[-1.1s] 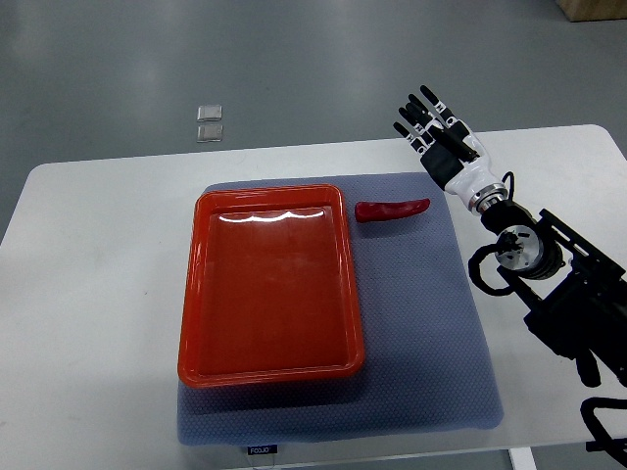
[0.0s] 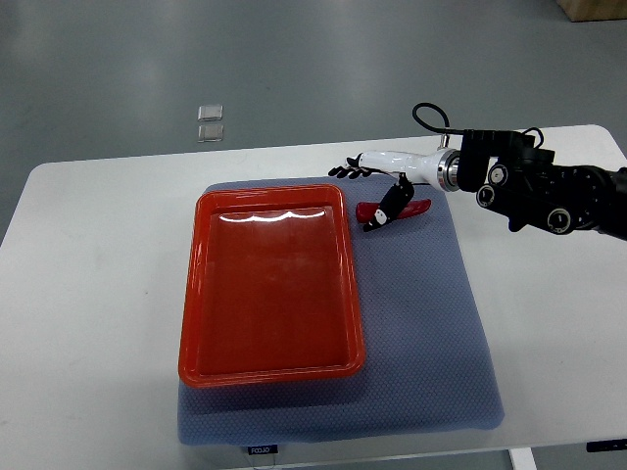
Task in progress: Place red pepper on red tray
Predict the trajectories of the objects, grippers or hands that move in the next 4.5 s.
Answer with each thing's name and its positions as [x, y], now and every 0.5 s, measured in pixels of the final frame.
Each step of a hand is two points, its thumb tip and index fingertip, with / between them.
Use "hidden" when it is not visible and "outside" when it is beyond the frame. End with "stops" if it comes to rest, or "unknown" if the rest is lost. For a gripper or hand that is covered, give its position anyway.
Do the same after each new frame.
red pepper: [391, 211] [391, 211] [391, 211] [392, 215] [389, 196] [306, 193] [288, 226] [295, 251] [297, 257] [297, 258]
five-fingered robot hand: [365, 229]/[334, 174] [395, 231]/[366, 178] [393, 228]/[369, 191] [391, 229]/[376, 203] [390, 210]/[374, 185] [311, 205]/[292, 183] [291, 237]/[273, 217] [297, 261]/[277, 242] [275, 253]/[249, 203] [341, 195]/[327, 151]

